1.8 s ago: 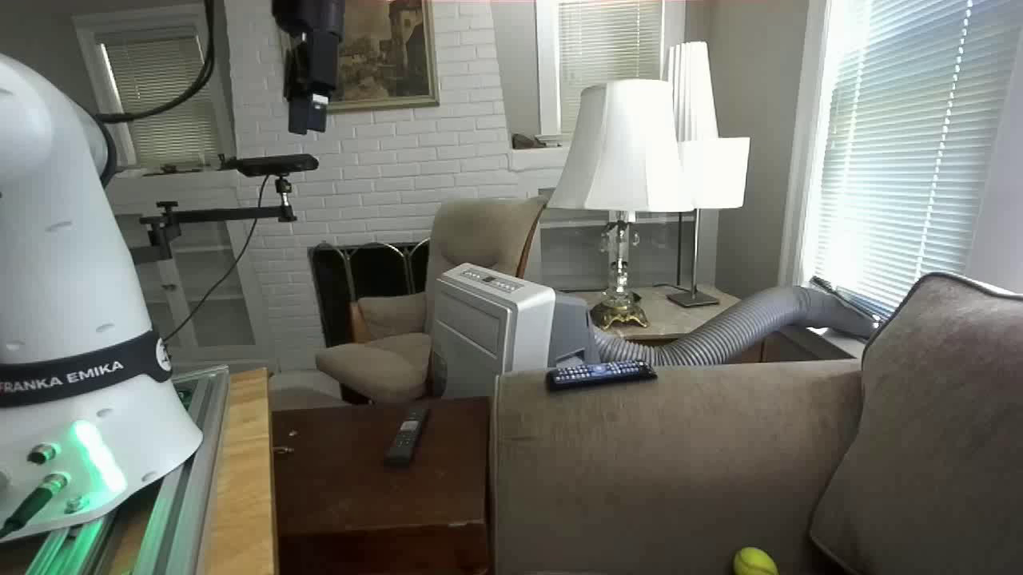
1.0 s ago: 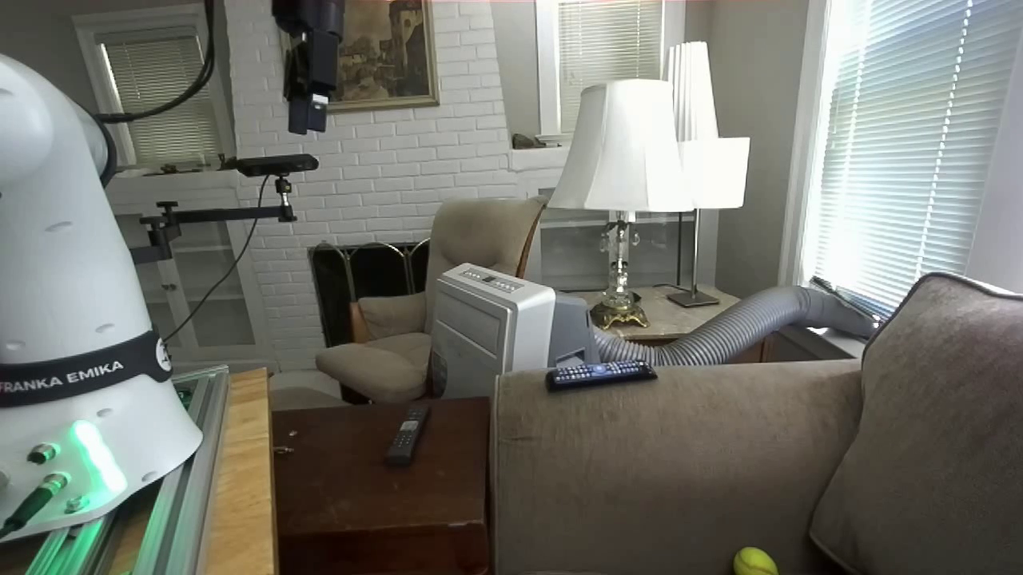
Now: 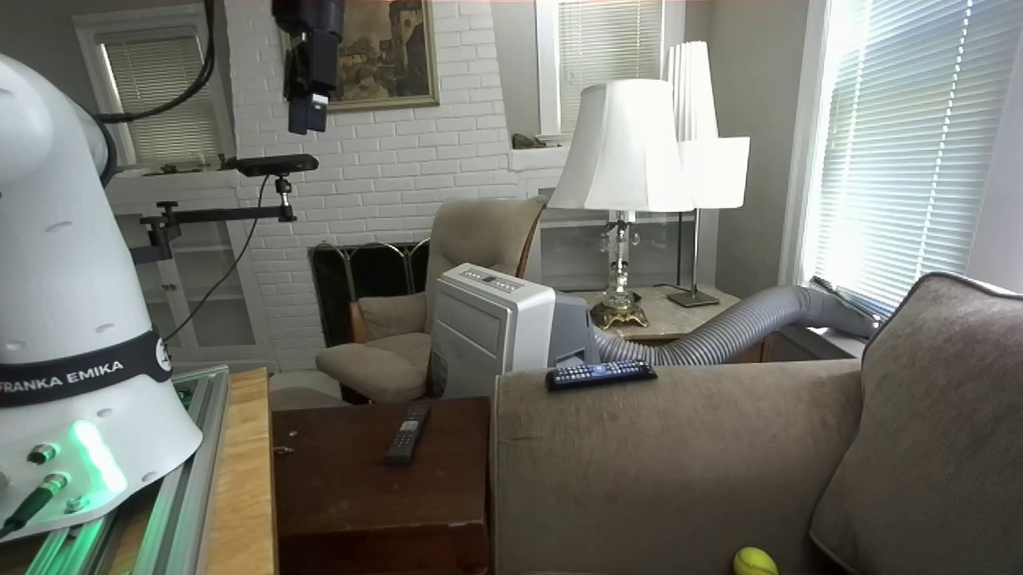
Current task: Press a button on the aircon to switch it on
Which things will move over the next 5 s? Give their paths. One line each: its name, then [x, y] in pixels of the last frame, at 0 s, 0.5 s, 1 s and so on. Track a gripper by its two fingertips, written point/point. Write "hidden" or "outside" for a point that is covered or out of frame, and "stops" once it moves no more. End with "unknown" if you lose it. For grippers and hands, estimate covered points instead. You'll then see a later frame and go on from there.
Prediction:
gripper: [317, 129]/[302, 134] [317, 129]/[302, 134] [318, 130]/[303, 134] [373, 149]/[346, 151] [451, 162]/[409, 162] [461, 164]/[419, 166] [450, 162]/[411, 164] [450, 163]/[411, 165] [458, 185]/[421, 186] [470, 212]/[439, 212] [444, 219]/[432, 220]

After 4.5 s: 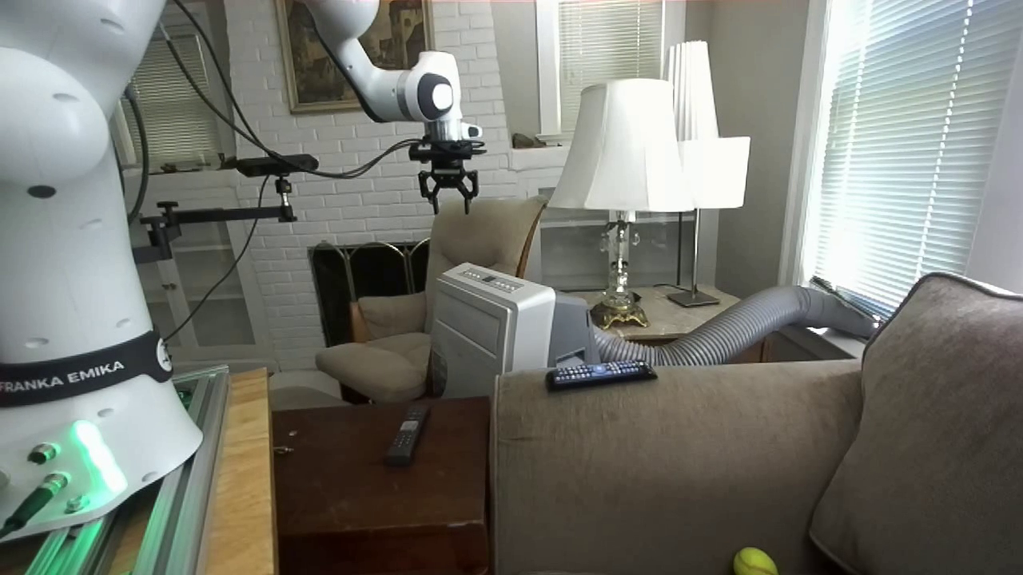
gripper: [468, 213]/[439, 213] [444, 220]/[433, 220] [446, 229]/[446, 229] [456, 238]/[456, 238] [463, 251]/[462, 251] [463, 261]/[462, 261] [464, 257]/[458, 258] [477, 234]/[458, 238] [472, 237]/[460, 239] [480, 233]/[454, 239] [480, 233]/[453, 238]

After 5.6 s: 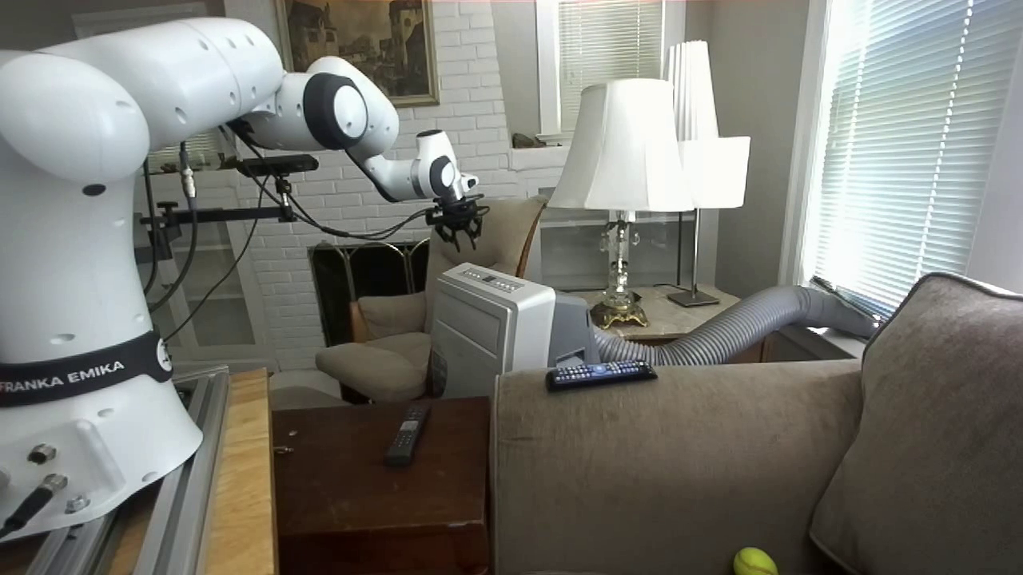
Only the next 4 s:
gripper: [475, 246]/[460, 250] [463, 259]/[462, 259] [464, 264]/[464, 264] [466, 267]/[466, 267] [467, 268]/[467, 268] [467, 268]/[467, 268] [469, 246]/[469, 246] [485, 210]/[485, 210] [485, 207]/[485, 207]

